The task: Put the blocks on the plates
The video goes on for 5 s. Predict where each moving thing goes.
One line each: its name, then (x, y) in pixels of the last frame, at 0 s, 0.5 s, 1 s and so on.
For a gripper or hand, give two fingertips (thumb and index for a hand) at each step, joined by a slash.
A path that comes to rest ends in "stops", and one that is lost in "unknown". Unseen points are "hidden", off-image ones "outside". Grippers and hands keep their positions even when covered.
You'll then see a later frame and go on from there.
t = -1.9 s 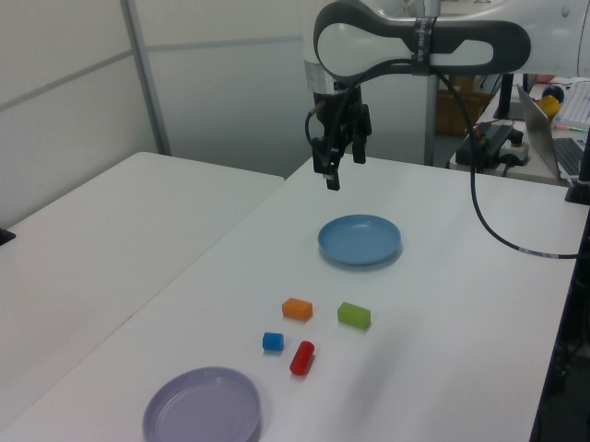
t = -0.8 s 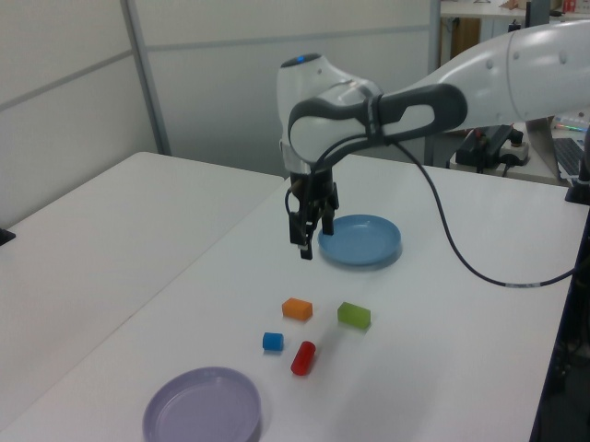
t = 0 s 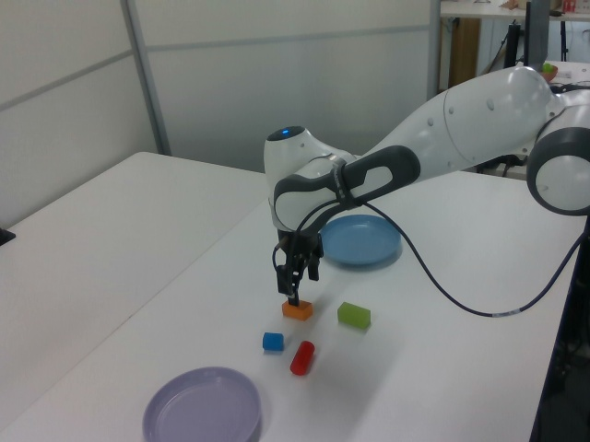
orange block: (298, 309) (298, 309) (294, 293) (334, 245) (358, 231) (358, 249) stops
green block: (354, 316) (354, 316) (354, 316) (354, 316) (354, 316) (354, 316) (354, 316) (354, 316) (352, 305) (343, 254) (354, 220)
gripper: (315, 279)/(296, 303) (304, 306)/(294, 321) (299, 292)/(291, 300) (335, 216)/(326, 222) (370, 228)/(360, 234) (373, 225)/(352, 240) (356, 242)/(333, 261) (363, 291)/(344, 316) (366, 313)/(356, 326) (351, 256)/(343, 263) (362, 221)/(353, 227)

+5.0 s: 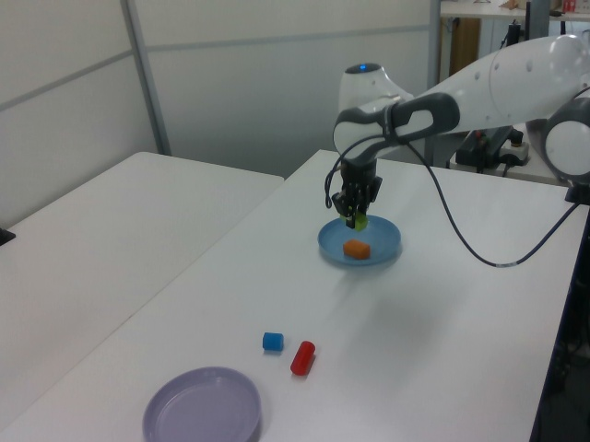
blue block: (273, 342) (273, 342) (273, 342) (273, 342) (273, 342) (273, 342) (274, 340) (268, 332) (241, 346) (213, 390) (213, 389)
gripper: (362, 221)/(353, 227) (367, 223)/(356, 229) (366, 212)/(343, 227) (324, 236)/(301, 255) (294, 289)/(274, 315) (286, 313)/(269, 342) (284, 329)/(273, 351) (279, 330)/(272, 342) (246, 332)/(237, 345) (215, 385)/(204, 400) (232, 358)/(207, 390)

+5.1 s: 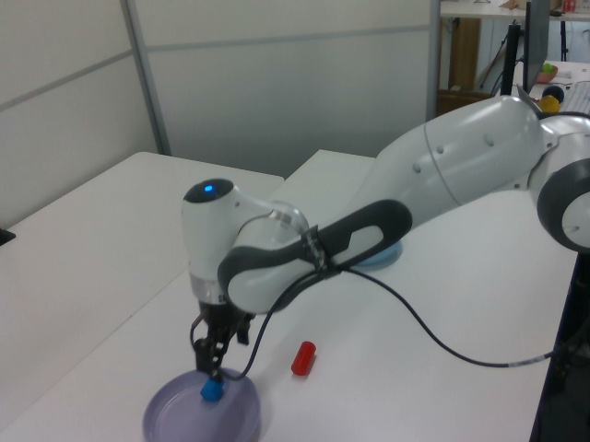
red cylinder: (303, 358) (303, 358) (303, 358) (303, 358) (316, 364) (331, 367) (352, 369) (378, 372) (411, 376) (452, 381) (497, 386)
gripper: (241, 347)/(215, 381) (289, 309)/(273, 342) (312, 319)/(298, 352) (313, 328)/(303, 363) (310, 332)/(302, 368) (313, 335)/(305, 371) (320, 350)/(314, 387) (339, 339)/(334, 376) (381, 314)/(380, 352) (346, 282)/(333, 314) (321, 230)/(295, 256)

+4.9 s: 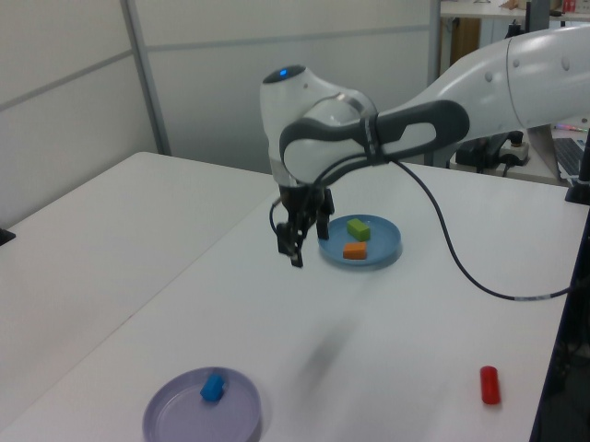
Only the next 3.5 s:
red cylinder: (490, 385) (542, 391) (544, 427) hidden hidden hidden (336, 421) hidden
human hand: outside (559, 429)/(562, 388) (543, 435)/(544, 401) outside outside outside (327, 424)/(341, 406) outside
gripper: (324, 241)/(300, 267) (320, 200)/(290, 222) (321, 194)/(290, 216) stops

